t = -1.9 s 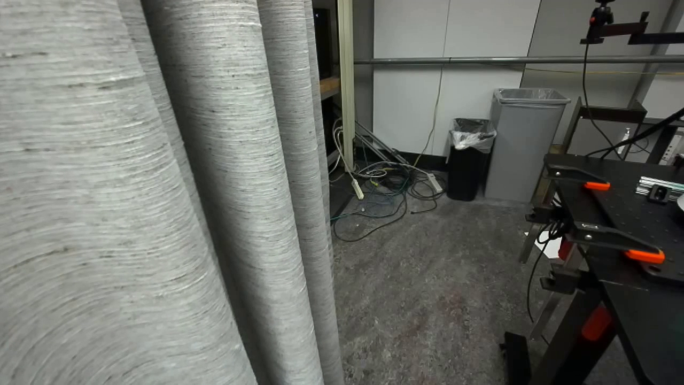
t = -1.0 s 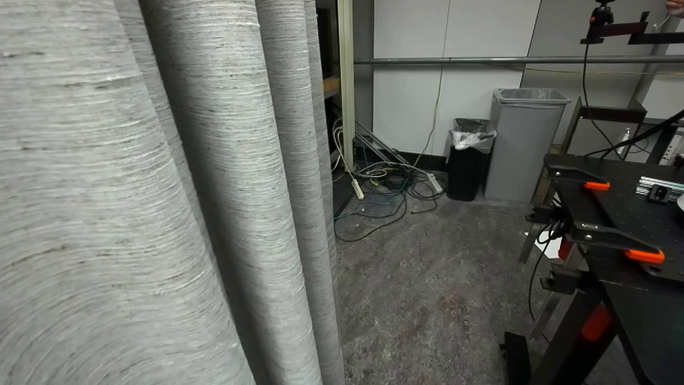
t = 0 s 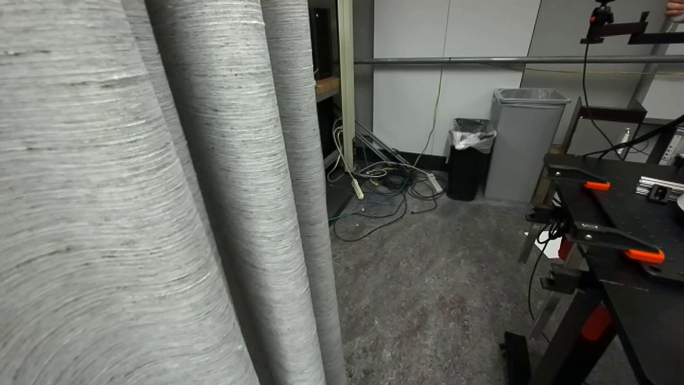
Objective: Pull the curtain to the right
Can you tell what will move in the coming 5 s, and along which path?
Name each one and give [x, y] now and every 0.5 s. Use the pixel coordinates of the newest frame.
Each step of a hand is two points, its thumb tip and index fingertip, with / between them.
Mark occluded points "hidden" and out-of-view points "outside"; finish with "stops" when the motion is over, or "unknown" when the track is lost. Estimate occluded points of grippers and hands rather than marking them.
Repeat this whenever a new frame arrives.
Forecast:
gray curtain: [162, 197] [161, 196] [158, 196] [159, 195] [166, 192] [180, 186] [190, 186] [184, 191] [184, 193] [187, 191] [188, 189]
human hand: [667, 7]/[668, 15] [654, 7]/[652, 17] [655, 7]/[655, 18] [657, 7]/[659, 18] outside outside outside outside outside outside outside

